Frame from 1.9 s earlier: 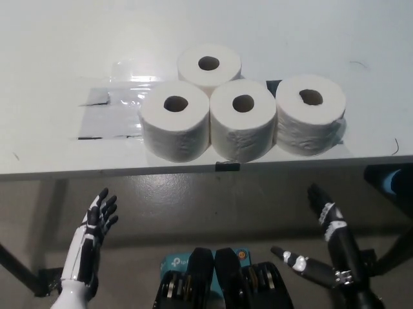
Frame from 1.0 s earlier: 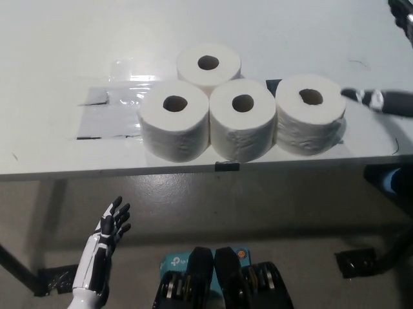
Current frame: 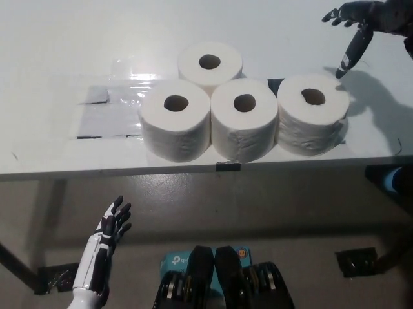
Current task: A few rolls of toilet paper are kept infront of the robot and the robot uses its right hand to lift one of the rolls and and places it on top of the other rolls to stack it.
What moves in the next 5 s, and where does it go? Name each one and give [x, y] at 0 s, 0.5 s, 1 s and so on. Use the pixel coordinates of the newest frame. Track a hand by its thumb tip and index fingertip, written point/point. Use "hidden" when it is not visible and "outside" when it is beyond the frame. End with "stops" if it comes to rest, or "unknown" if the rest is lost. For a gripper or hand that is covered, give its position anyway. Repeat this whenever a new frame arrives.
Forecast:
white toilet paper roll: [312, 115] [312, 115] [312, 115] [312, 115] [312, 115] [312, 115] [312, 115] [312, 115] [312, 115] [312, 113] [313, 105]
left robot hand: [110, 217]/[121, 197] [110, 216]/[120, 196] [110, 215]/[120, 195] [110, 214]/[120, 193] [109, 214]/[120, 193] [109, 213]/[120, 193] [109, 213]/[120, 192] [109, 212]/[119, 192] [109, 211]/[119, 190] [108, 209]/[119, 188] [106, 208]/[116, 187]
right robot hand: [338, 77]/[323, 20] [333, 80]/[318, 26] [312, 92]/[294, 38] [314, 97]/[294, 49] [315, 98]/[296, 51] [315, 101]/[295, 54] [313, 103]/[293, 60] [313, 104]/[292, 60] [312, 105]/[291, 64] [311, 106]/[296, 70] [315, 98]/[306, 66]

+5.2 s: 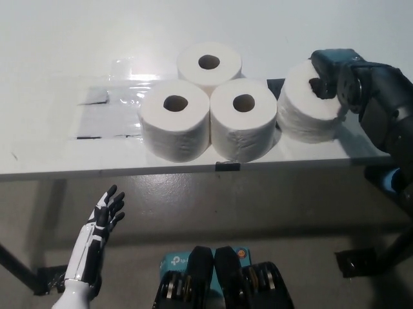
white toilet paper roll: [314, 101] [310, 92] [310, 86] [323, 63] [330, 25] [311, 2] [242, 33] [222, 58] [218, 72] [218, 72] [222, 65]
left robot hand: [105, 208]/[115, 187] [103, 210]/[113, 188] [101, 213]/[112, 192] [97, 216]/[108, 195] [95, 217]/[106, 197] stops
right robot hand: [317, 93]/[309, 62] [314, 88]/[308, 54] [316, 87]/[311, 49] [330, 66]/[328, 27] [339, 29]/[338, 0] [321, 2]/[314, 0] [259, 29]/[239, 0] [231, 56]/[208, 16] [222, 67]/[199, 31] [220, 66]/[198, 30] [222, 60]/[193, 4]

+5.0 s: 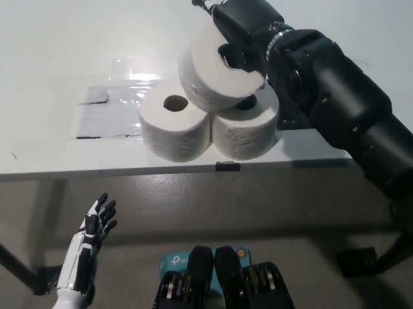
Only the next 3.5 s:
left robot hand: [94, 216]/[106, 194] [94, 215]/[106, 194] [95, 214]/[106, 192] [96, 210]/[107, 188] [97, 208]/[107, 187] [97, 208]/[107, 189] [97, 205]/[107, 188] [96, 202]/[106, 185]
right robot hand: [223, 59]/[193, 2] [227, 58]/[204, 9] [223, 53]/[204, 6] [206, 37]/[197, 0] outside [301, 90]/[323, 36] [323, 206]/[346, 126] [302, 247]/[336, 182]

